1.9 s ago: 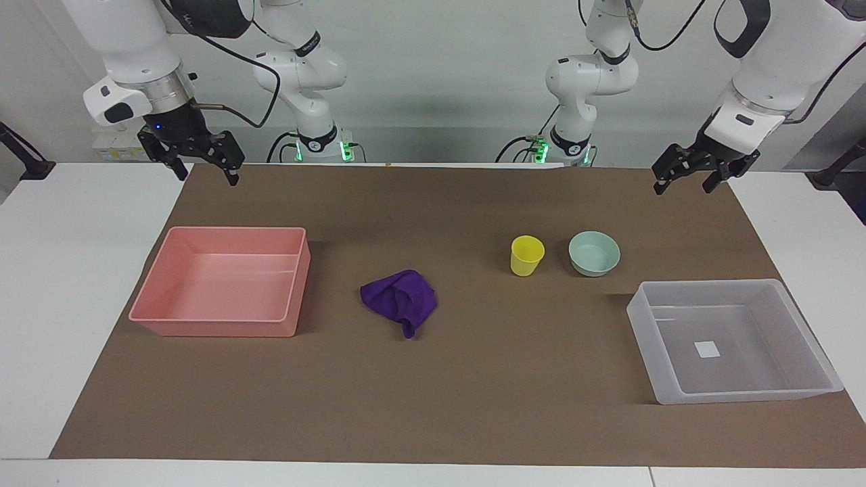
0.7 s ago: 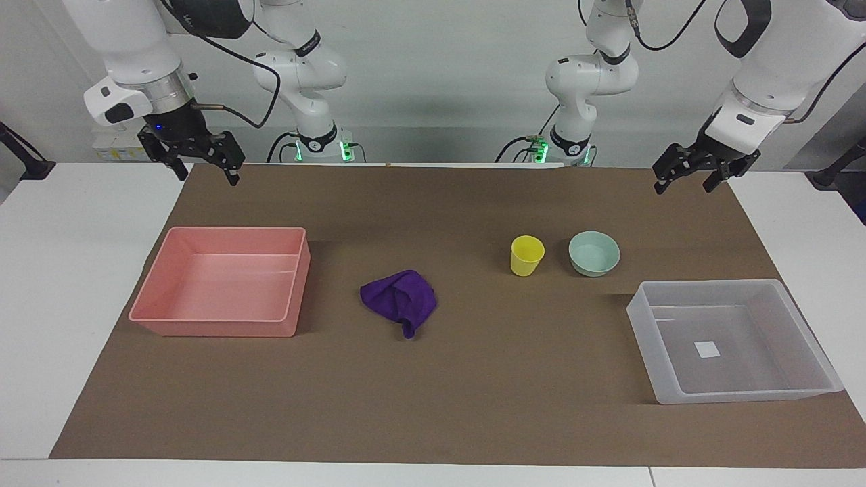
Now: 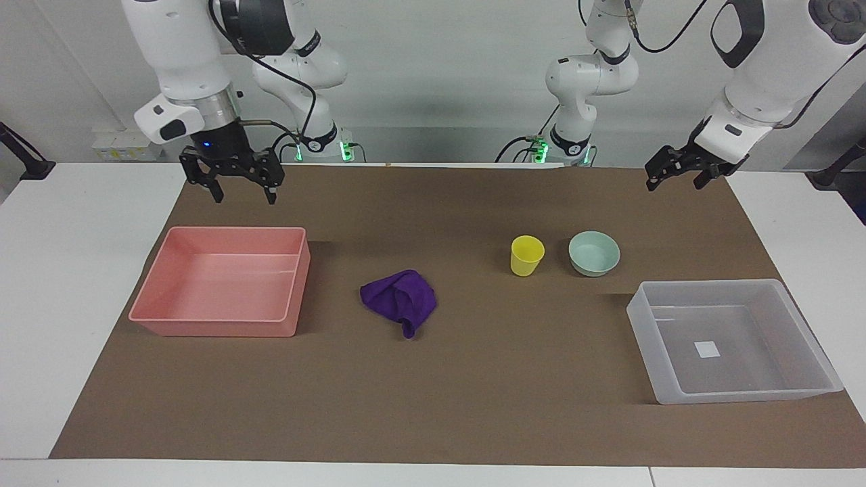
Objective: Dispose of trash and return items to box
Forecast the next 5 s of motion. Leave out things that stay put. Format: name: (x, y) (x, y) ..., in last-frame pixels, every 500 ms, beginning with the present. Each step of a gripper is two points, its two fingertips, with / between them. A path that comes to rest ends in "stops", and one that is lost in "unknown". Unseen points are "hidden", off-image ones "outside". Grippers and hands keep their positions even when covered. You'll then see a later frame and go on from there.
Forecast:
purple cloth: (399, 300) (399, 300) (399, 300) (395, 304) (385, 293) (336, 244) (234, 248) (231, 269) (233, 283) stops
pale green bowl: (594, 253) (594, 253) (594, 253) (594, 253) (600, 240) (650, 227) (721, 282) (719, 318) (711, 337) stops
robot's left gripper: (653, 187)/(697, 185) (629, 199)/(669, 197) (598, 234)/(631, 231) (598, 248)/(612, 247) (615, 242)/(616, 242) (668, 224)/(669, 224) (740, 277)/(741, 276) (738, 326)/(738, 325) (720, 334)/(731, 330) (723, 317)/(756, 308) (635, 238)/(673, 234)
robot's right gripper: (219, 198)/(268, 200) (336, 272)/(380, 274) (380, 306)/(418, 307) (391, 311)/(408, 311) (389, 297)/(393, 297) (337, 244)/(342, 244) (228, 249)/(233, 249) (233, 275)/(238, 275) (228, 283)/(246, 283) (234, 270)/(275, 271) (226, 228)/(270, 230)

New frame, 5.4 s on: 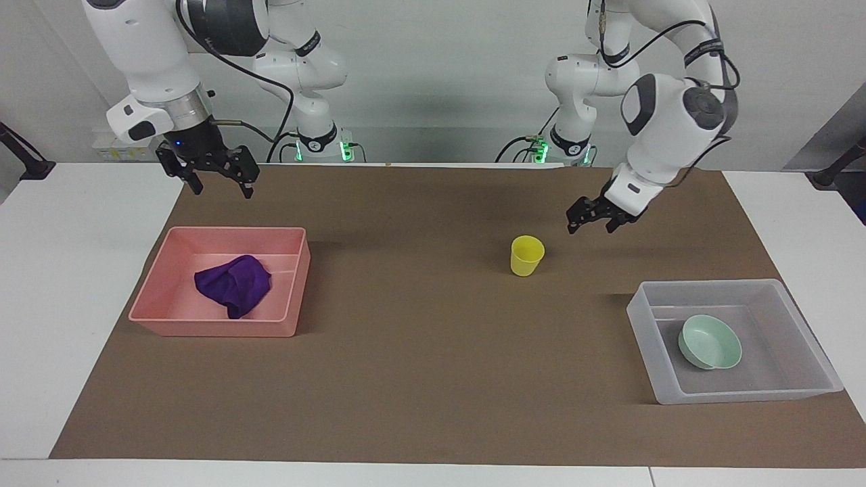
yellow cup: (526, 256) (526, 256) (529, 251) (582, 245) (680, 257) (712, 296) (713, 318) (713, 327) stops
robot's left gripper: (571, 232)/(606, 231) (526, 249)/(555, 248) (540, 255)/(542, 255) (606, 231)/(607, 231) (722, 257)/(723, 257) (723, 303)/(724, 303) (728, 319)/(729, 319) (725, 325)/(744, 317) (716, 275)/(756, 266) (674, 200)/(720, 196) (667, 186)/(712, 181)
robot's right gripper: (200, 191)/(248, 195) (186, 164)/(236, 167) stops

